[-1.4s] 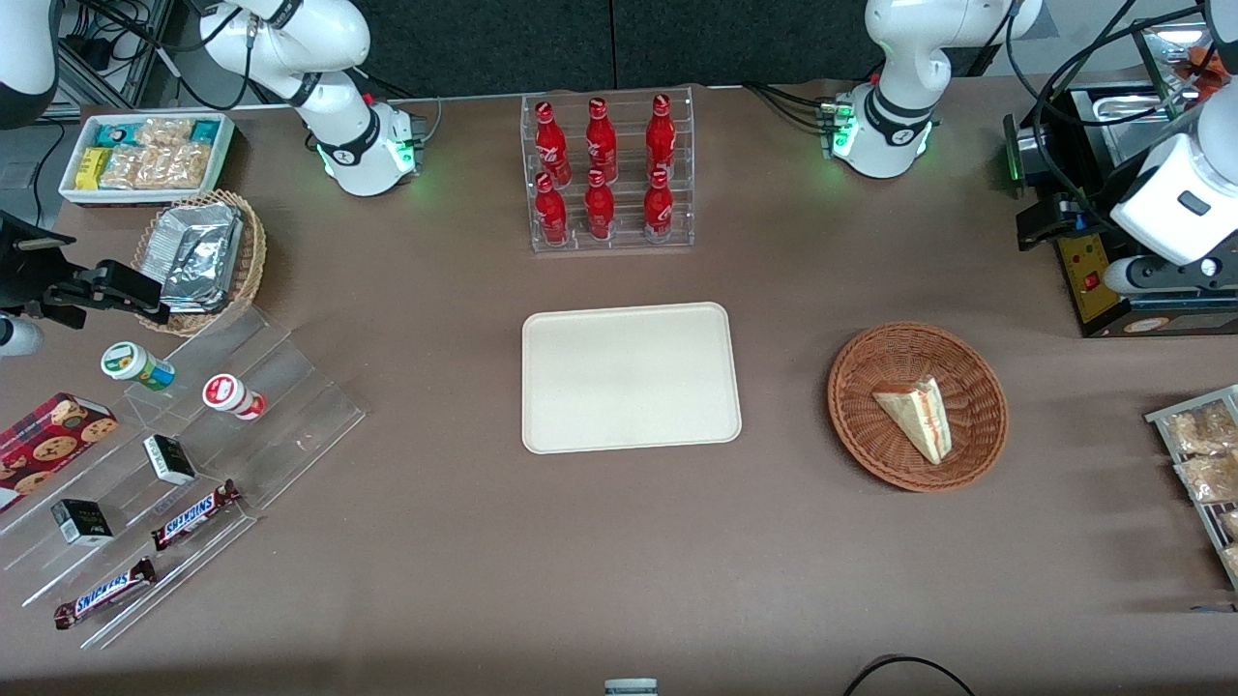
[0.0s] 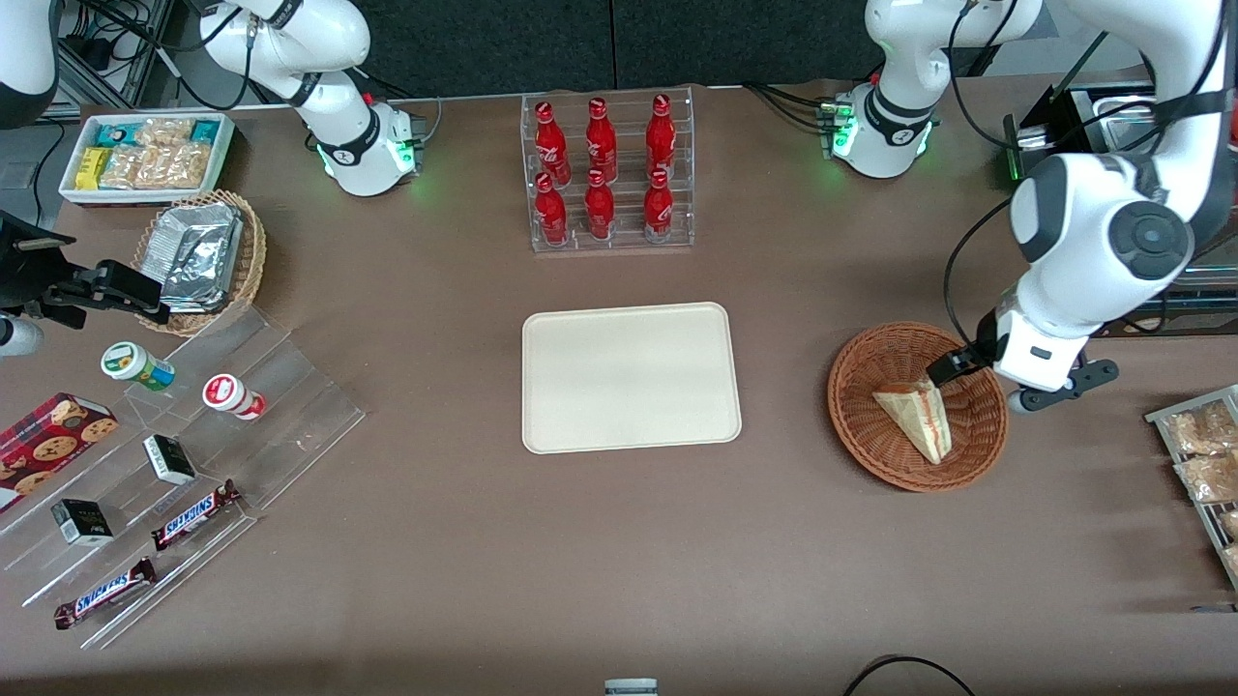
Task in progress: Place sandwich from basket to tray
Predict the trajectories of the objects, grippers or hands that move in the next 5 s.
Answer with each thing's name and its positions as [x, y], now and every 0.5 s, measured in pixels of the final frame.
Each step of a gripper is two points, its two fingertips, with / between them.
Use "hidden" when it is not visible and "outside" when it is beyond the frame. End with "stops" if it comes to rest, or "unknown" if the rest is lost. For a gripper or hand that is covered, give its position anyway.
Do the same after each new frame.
triangular wrapped sandwich: [919, 416] [919, 416] [919, 416] [922, 412] [928, 407] [867, 385] [729, 373] [644, 380] [625, 383] stops
gripper: [937, 382]/[990, 360] [912, 399]/[960, 377] [897, 413]/[942, 391] [903, 409]/[925, 399] [926, 400]/[938, 394] [862, 359]/[872, 356] [718, 335]/[728, 333] [626, 358]/[634, 358] [620, 366]/[628, 366] [609, 359]/[637, 360] [636, 357]/[693, 353]

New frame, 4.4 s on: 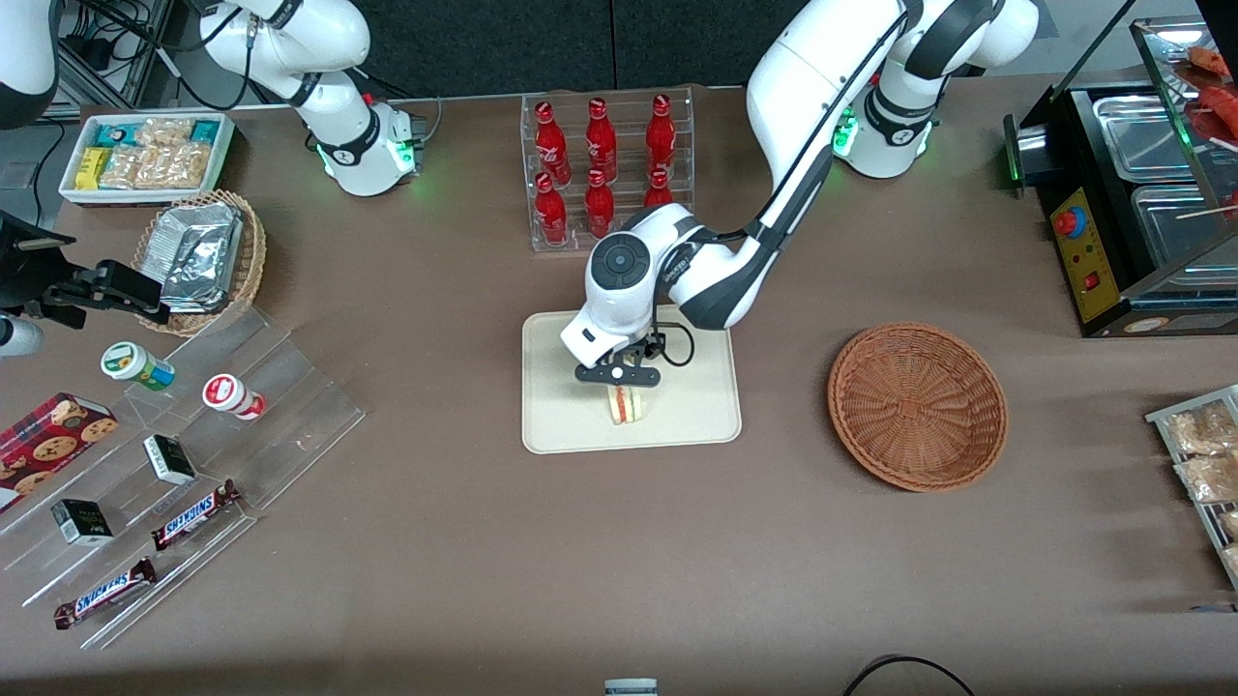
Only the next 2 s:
gripper: [609, 360]/[633, 361] [627, 356]/[682, 354] [738, 360]/[803, 345] [848, 326]/[920, 317] [926, 299]/[1003, 299]

